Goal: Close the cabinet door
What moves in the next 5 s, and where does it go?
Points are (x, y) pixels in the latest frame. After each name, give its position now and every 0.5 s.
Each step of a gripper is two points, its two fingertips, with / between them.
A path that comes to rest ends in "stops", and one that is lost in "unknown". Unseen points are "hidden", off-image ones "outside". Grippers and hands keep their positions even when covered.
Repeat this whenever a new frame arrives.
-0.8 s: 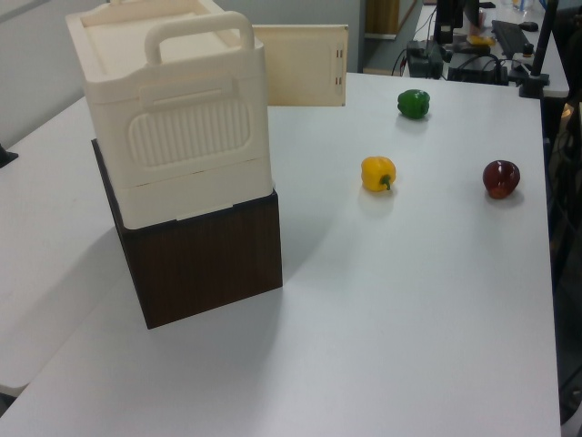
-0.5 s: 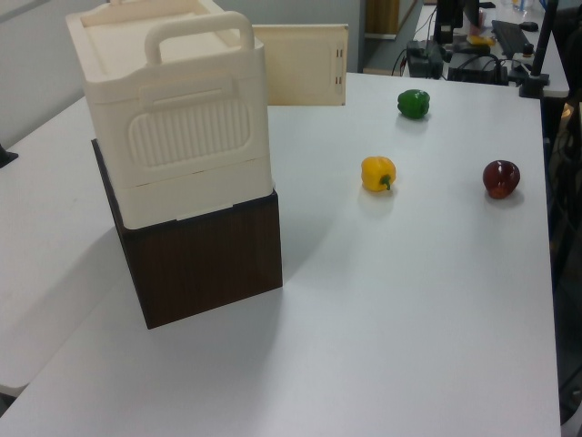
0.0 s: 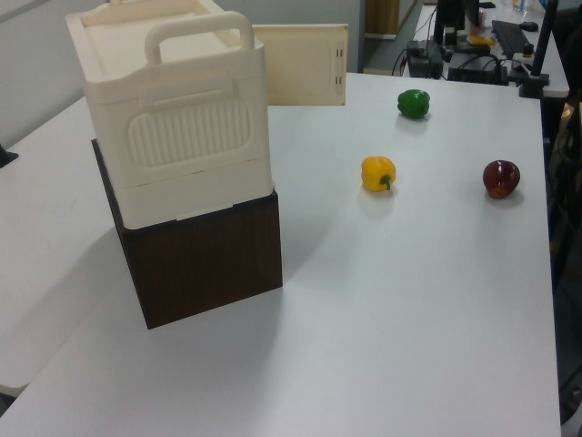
cream cabinet door: (282, 66) (282, 66) (282, 66) (282, 66) (282, 66) (280, 68) (271, 78) (257, 85) (247, 89) (242, 89) hidden
gripper: (460, 30)/(452, 45) (464, 40)/(462, 49) (457, 53)/(456, 53) (418, 42)/(417, 43) (352, 23)/(350, 22) (320, 37)/(316, 34) (305, 58)/(299, 54) (283, 74)/(277, 70) (265, 86)/(257, 80) (260, 94)/(248, 85) (253, 92)/(241, 82)

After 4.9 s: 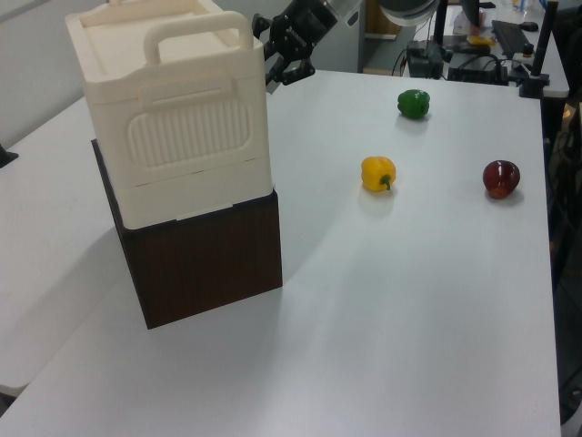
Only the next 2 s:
gripper: (253, 92)/(241, 82) (265, 104)/(253, 96) (358, 84)/(348, 83) (413, 64)/(397, 77) (447, 57)/(433, 71)

